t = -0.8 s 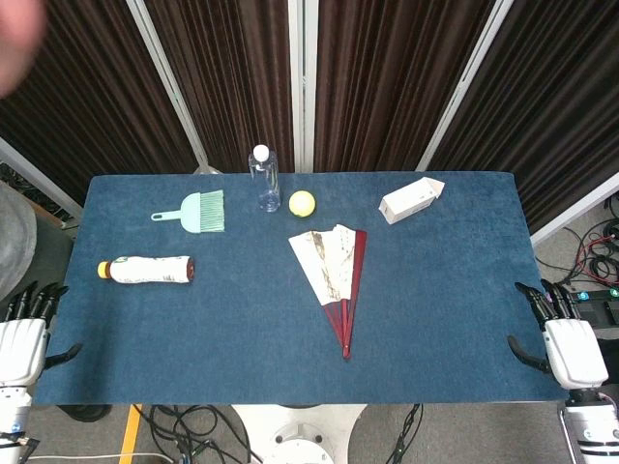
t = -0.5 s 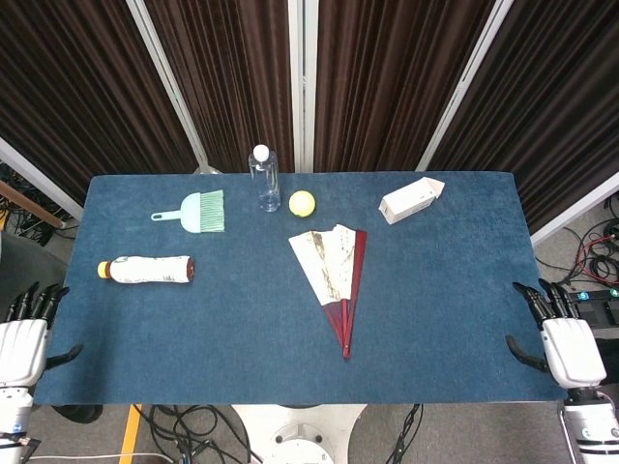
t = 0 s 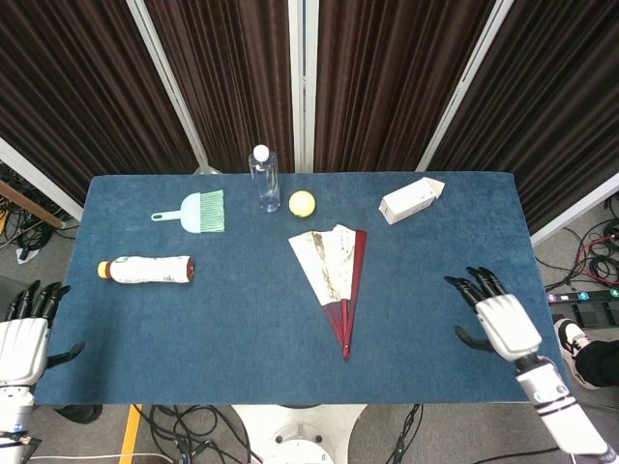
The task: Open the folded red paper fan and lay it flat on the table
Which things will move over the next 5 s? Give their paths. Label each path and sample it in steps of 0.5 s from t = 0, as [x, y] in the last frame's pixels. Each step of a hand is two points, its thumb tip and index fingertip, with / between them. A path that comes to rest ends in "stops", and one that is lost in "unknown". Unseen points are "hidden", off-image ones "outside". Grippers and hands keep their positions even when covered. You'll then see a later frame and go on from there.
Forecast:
red paper folding fan: [334, 274] [334, 274] [329, 273] [324, 272] [319, 275] [308, 276] [288, 257] [266, 234] [255, 236] [256, 239] [270, 241]
left robot hand: [84, 343]/[70, 286] [84, 343]/[70, 286] [82, 343]/[68, 286] [84, 338]/[71, 281] [105, 323]/[92, 264] [167, 303]/[162, 247] [225, 296]/[220, 244] [264, 292]/[248, 245] [265, 271]/[244, 232] [250, 259]/[233, 232] [220, 263]/[213, 245]
right robot hand: [457, 327]/[445, 277] [377, 305]/[362, 273] [353, 296]/[339, 271] [339, 294]/[326, 278] [326, 291]/[313, 280] [312, 280]/[300, 268] [292, 255]/[282, 241] [269, 228]/[259, 214] [258, 231]/[249, 214] [263, 234]/[254, 218] [284, 242]/[274, 229]

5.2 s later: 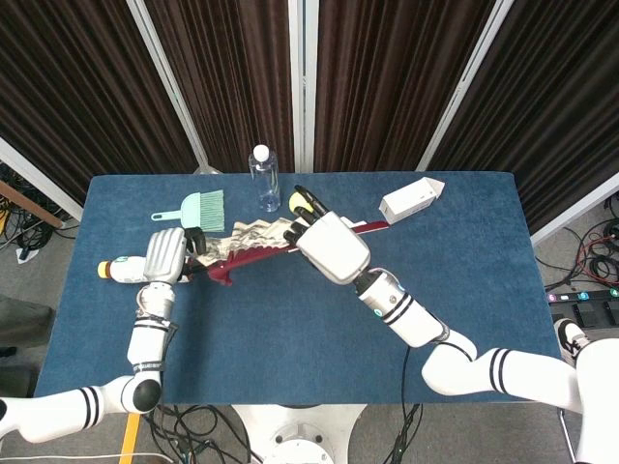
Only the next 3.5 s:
red paper folding fan: [279, 242] [304, 242] [323, 253] [321, 273] [322, 281] [322, 286] stops
left robot hand: [206, 268]/[203, 252] [198, 268]/[196, 247] [215, 270]/[221, 244] [229, 285]/[240, 246] [233, 302]/[252, 248] [229, 311]/[247, 252] [192, 304]/[201, 242] [111, 307]/[101, 246]
right robot hand: [295, 247]/[285, 235] [335, 264]/[325, 252] [375, 283]/[366, 270] [383, 299]/[364, 261] [405, 316]/[382, 263] [424, 321]/[401, 260] [451, 315]/[438, 253] [490, 316]/[496, 252]

